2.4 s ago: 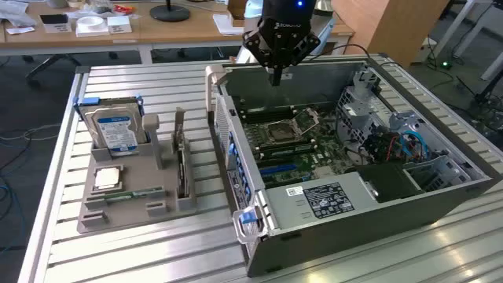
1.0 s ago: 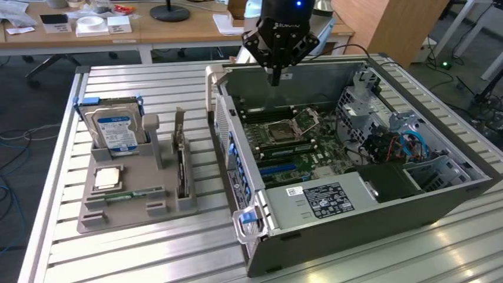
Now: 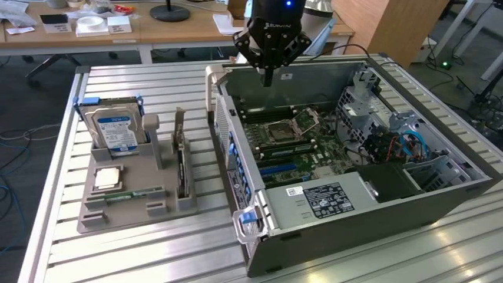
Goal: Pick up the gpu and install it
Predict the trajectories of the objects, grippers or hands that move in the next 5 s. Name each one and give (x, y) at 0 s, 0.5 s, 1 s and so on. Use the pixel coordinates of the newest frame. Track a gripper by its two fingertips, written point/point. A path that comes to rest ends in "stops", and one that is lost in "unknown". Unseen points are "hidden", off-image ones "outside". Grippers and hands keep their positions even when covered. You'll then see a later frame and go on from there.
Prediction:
gripper: (265, 84)/(265, 84) (259, 85)/(259, 85) (254, 85)/(254, 85) (248, 86)/(248, 86) (242, 86)/(242, 86) (236, 87)/(236, 87) (231, 87)/(231, 87) (227, 87)/(226, 87) (222, 88)/(222, 88) (218, 88)/(218, 88) (214, 89)/(213, 89)

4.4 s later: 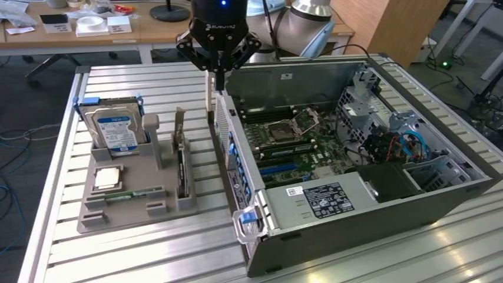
gripper: (219, 88)/(218, 88) (215, 88)/(214, 88) (211, 89)/(211, 89) (208, 89)/(207, 89) (205, 89)/(204, 89) (204, 89)/(203, 89) (203, 90)/(202, 90) (200, 90)/(200, 90) stops

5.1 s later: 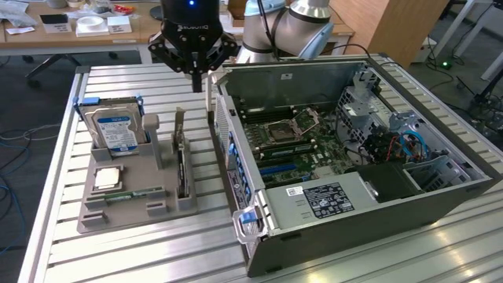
gripper: (197, 90)/(196, 90) (194, 90)/(194, 90) (191, 91)/(190, 91) (185, 91)/(185, 91) (181, 92)/(180, 92) (176, 92)/(176, 92) (176, 92)/(176, 92) (176, 92)/(175, 92) (173, 93)/(172, 93) stops

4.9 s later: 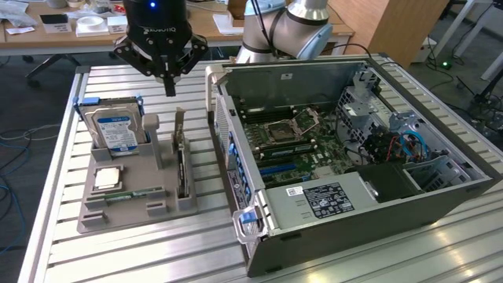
gripper: (171, 94)/(170, 94) (169, 99)/(169, 99) (168, 103)/(168, 103) (167, 107)/(167, 107) (166, 108)/(166, 108) (165, 108)/(165, 108) (165, 108)/(165, 108) (165, 108)/(165, 108) (170, 108)/(161, 108) (175, 107)/(155, 108) (178, 106)/(152, 108)

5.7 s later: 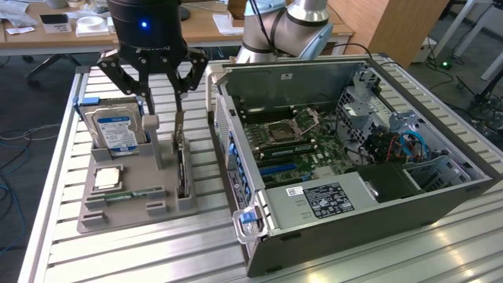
gripper: (178, 111)/(153, 112) (179, 115)/(154, 116) (179, 119)/(155, 121) (179, 122)/(156, 124) (180, 126)/(157, 128) (180, 130)/(157, 132) (181, 133)/(158, 135) (181, 135)/(159, 137) (181, 136)/(159, 138) (182, 138)/(159, 140) (182, 140)/(160, 142)

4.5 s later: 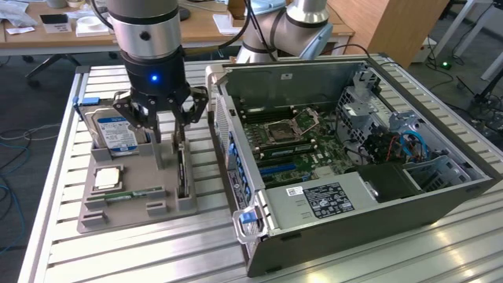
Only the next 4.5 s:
gripper: (182, 138)/(159, 140) (182, 140)/(160, 142) (182, 142)/(160, 144) (183, 143)/(162, 145) (184, 143)/(163, 145) (185, 146)/(163, 148) (185, 149)/(164, 151) stops

